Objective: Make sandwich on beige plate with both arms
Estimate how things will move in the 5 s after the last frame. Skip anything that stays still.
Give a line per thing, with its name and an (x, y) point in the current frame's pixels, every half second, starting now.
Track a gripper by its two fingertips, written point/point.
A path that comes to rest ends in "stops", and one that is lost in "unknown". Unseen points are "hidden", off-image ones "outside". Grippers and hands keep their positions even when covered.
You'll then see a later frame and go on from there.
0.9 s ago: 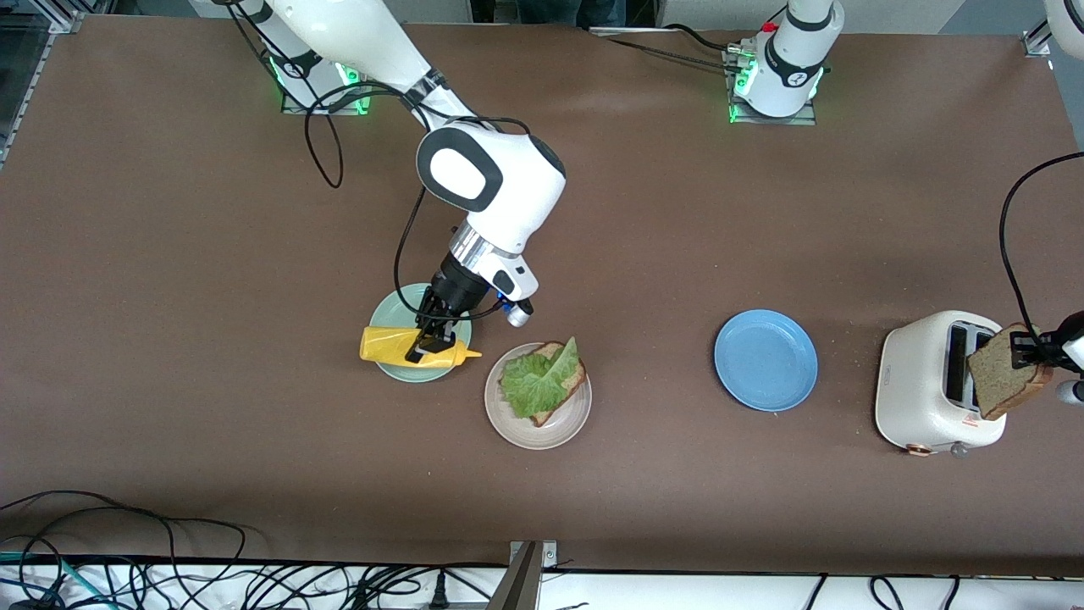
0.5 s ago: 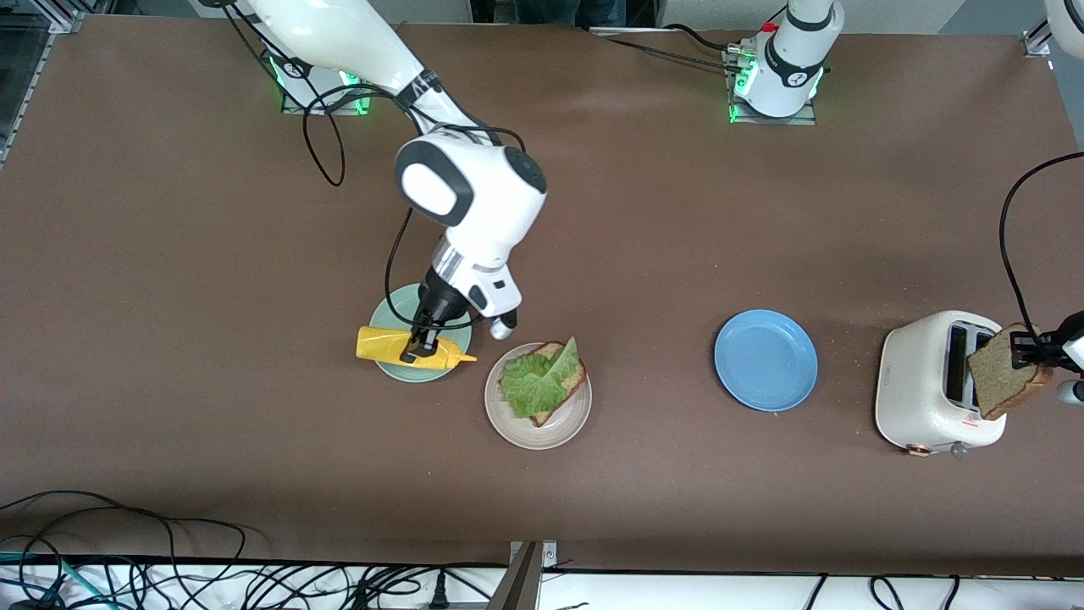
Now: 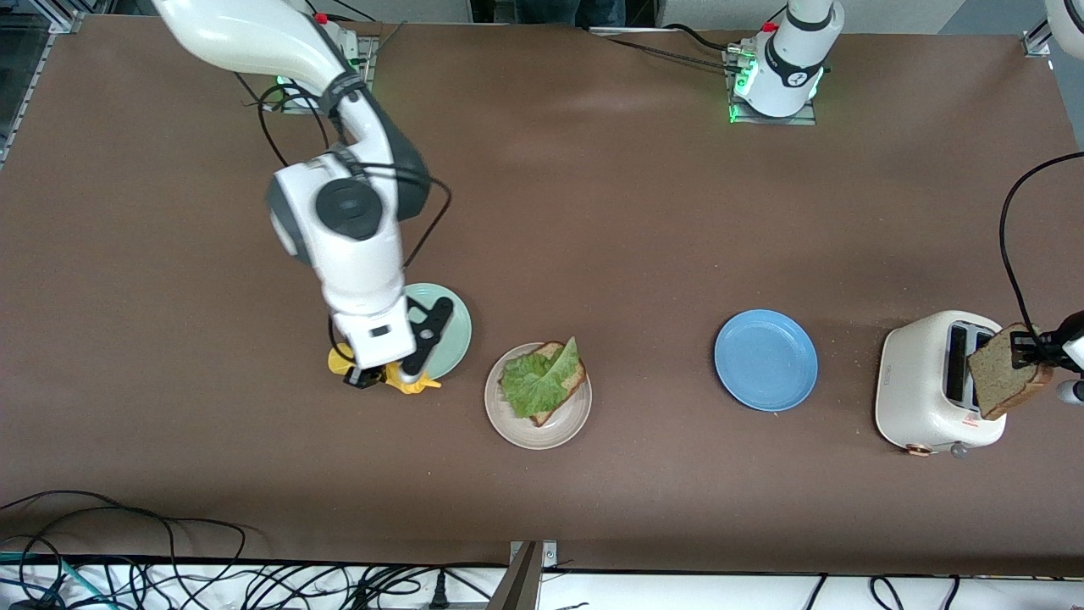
yellow mustard bottle: (378, 368) (338, 391) (314, 369) (294, 348) (317, 333) stops
toasted bread slice: (1008, 371) (978, 366) (896, 353) (815, 339) (740, 307) (617, 310) (564, 343) (535, 370) (537, 383) stops
robot's left gripper: (1015, 360)/(1021, 361) (980, 354)/(986, 355) (912, 348)/(918, 348) (822, 329)/(827, 328) (744, 296)/(750, 294) (610, 305)/(615, 303) (559, 345)/(563, 342) (540, 359)/(543, 355) (540, 374)/(542, 371) stops
robot's right gripper: (379, 379)/(381, 375) (333, 392)/(336, 387) (310, 382)/(312, 377) (308, 352)/(308, 347) (330, 334)/(330, 330) (333, 334)/(333, 327) (312, 352)/(316, 314) (257, 360)/(266, 314) (187, 344)/(202, 295) (113, 302)/(151, 261) (68, 246)/(129, 230)

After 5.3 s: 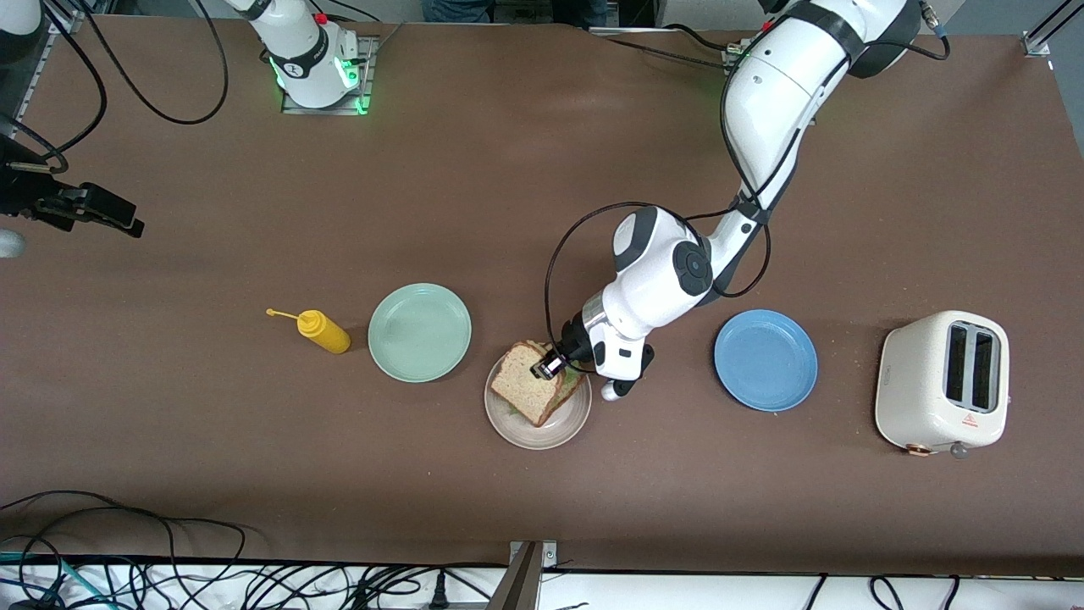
robot's left gripper: (532, 370)/(535, 367) (530, 381)/(548, 363) (539, 393)/(562, 367) (546, 390)/(574, 362) (563, 387)/(594, 360) (609, 375)/(644, 347) (785, 344)/(830, 326) (847, 336)/(911, 334) (866, 318)/(933, 318) (857, 313)/(925, 315) (861, 305)/(929, 306)
robot's right gripper: (73, 226)/(136, 231) (76, 208)/(139, 218) (73, 200)/(137, 209) (94, 223)/(162, 228) (88, 230)/(156, 234) (86, 230)/(155, 234) (86, 231)/(154, 234) (85, 231)/(154, 234) (84, 240)/(154, 243) stops

